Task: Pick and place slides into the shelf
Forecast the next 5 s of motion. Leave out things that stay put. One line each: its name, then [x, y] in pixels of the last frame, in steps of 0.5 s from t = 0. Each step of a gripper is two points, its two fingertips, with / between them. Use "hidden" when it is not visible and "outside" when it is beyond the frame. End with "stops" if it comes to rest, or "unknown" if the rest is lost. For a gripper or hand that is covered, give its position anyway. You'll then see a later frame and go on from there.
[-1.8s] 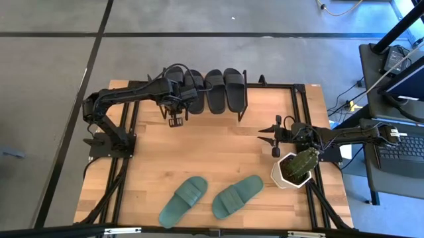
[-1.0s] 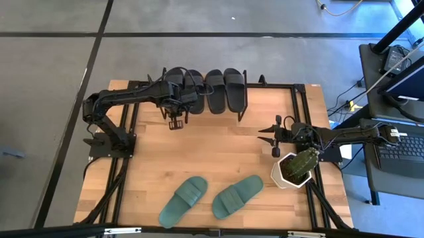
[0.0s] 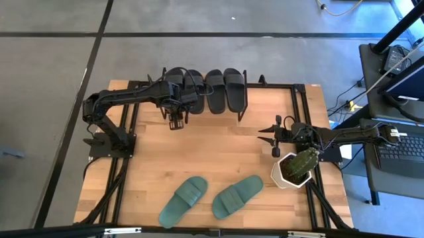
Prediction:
green slide sandal: [183, 202] [183, 202] [183, 202] [183, 202] [183, 202] [183, 202] [183, 202] [183, 202] [184, 200] [190, 182] [192, 161]
robot's left gripper: [177, 108]/[178, 115] [177, 102]/[178, 111] [186, 106]/[186, 115] [188, 149]/[188, 159] [187, 184]/[185, 193] [186, 188]/[183, 196] [186, 188]/[183, 195] [187, 186]/[185, 194] [188, 186]/[188, 187] [193, 175]/[193, 175] [193, 141]/[193, 141]

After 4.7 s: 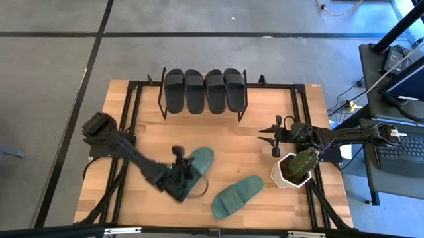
green slide sandal: [194, 171] [190, 153] [185, 136] [186, 137] stops
robot's left gripper: [195, 159]/[195, 159] [190, 133]/[190, 133] [182, 124]/[182, 124] [182, 123]/[183, 124] [181, 124]/[184, 129] [183, 128]/[187, 137] [184, 164]/[185, 175] [189, 173]/[190, 184] [191, 177]/[190, 188] [187, 176]/[185, 186] [186, 171]/[184, 181]

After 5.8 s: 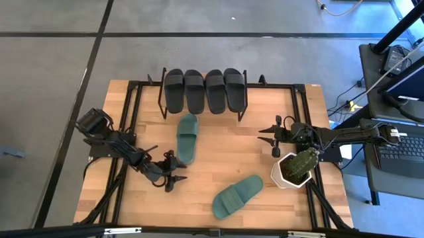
green slide sandal: [187, 139] [187, 129] [187, 119] [188, 110] stops
robot's left gripper: [188, 168]/[188, 177] [189, 158]/[191, 167] [189, 141]/[192, 150] [189, 135]/[193, 143] [195, 152]/[195, 161] [195, 168]/[190, 179] [195, 164]/[192, 175] [197, 160]/[194, 170] stops
robot's right gripper: [258, 137]/[258, 132] [258, 137]/[258, 132] [258, 137]/[258, 132] [258, 137]/[258, 132] [258, 137]/[258, 132] [257, 135]/[258, 130] [256, 139]/[255, 134] [242, 137]/[241, 131] [235, 141]/[233, 135] [235, 165]/[232, 159] [232, 184]/[228, 179]

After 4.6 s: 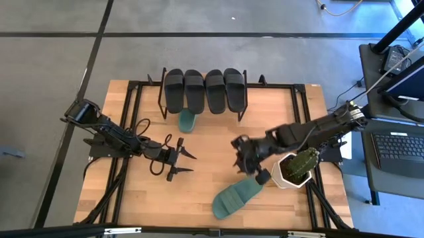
green slide sandal: [237, 196] [237, 196] [237, 196] [237, 196] [236, 197] [236, 198] [236, 198] [237, 199] [235, 194] [228, 171] [228, 147]
robot's right gripper: [238, 172]/[234, 166] [231, 185]/[227, 180] [227, 188]/[223, 184] [234, 187]/[230, 182] [234, 187]/[230, 183] [233, 188]/[229, 184] [233, 191]/[229, 187] [232, 190]/[230, 188] [231, 188]/[230, 188] [223, 165]/[223, 165] [233, 137]/[233, 137]

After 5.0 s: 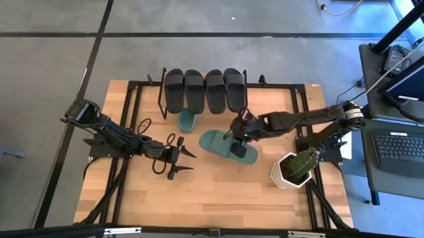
robot's left gripper: [197, 158]/[194, 168] [197, 158]/[194, 168] [197, 158]/[194, 168] [197, 158]/[194, 168] [197, 153]/[196, 164] [205, 150]/[206, 159] [206, 146]/[208, 155] [206, 143]/[209, 151] [207, 137]/[210, 144] [207, 132]/[211, 139] [203, 139]/[206, 147]
robot's right gripper: [233, 137]/[233, 137] [233, 135]/[233, 135] [234, 135]/[235, 135] [233, 137]/[235, 133] [235, 137]/[238, 130] [250, 138]/[252, 131] [254, 136]/[257, 130] [255, 138]/[257, 132] [252, 146]/[254, 141] [240, 157]/[241, 151] [242, 156]/[242, 150]

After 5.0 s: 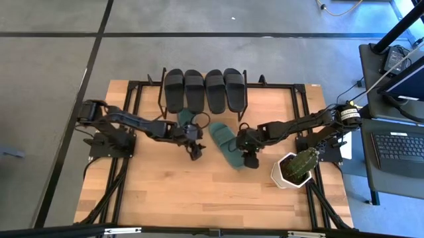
green slide sandal: [227, 145] [227, 145] [225, 144] [219, 143] [214, 142] [210, 141] [209, 141] [208, 141] [208, 141] [208, 141] [208, 132]
robot's left gripper: [203, 139]/[206, 147] [214, 154]/[212, 165] [214, 156]/[211, 167] [213, 155]/[210, 166] [212, 155]/[210, 166] [211, 155]/[209, 166] [211, 155]/[209, 166] [206, 162]/[203, 173] [210, 177]/[207, 187] [209, 173]/[209, 183] [209, 161]/[210, 170]
robot's right gripper: [242, 156]/[242, 150] [247, 154]/[246, 148] [238, 154]/[237, 148] [231, 153]/[230, 147] [226, 149]/[226, 143] [219, 145]/[219, 139] [219, 146]/[219, 140] [231, 141]/[231, 135] [241, 138]/[241, 131] stops

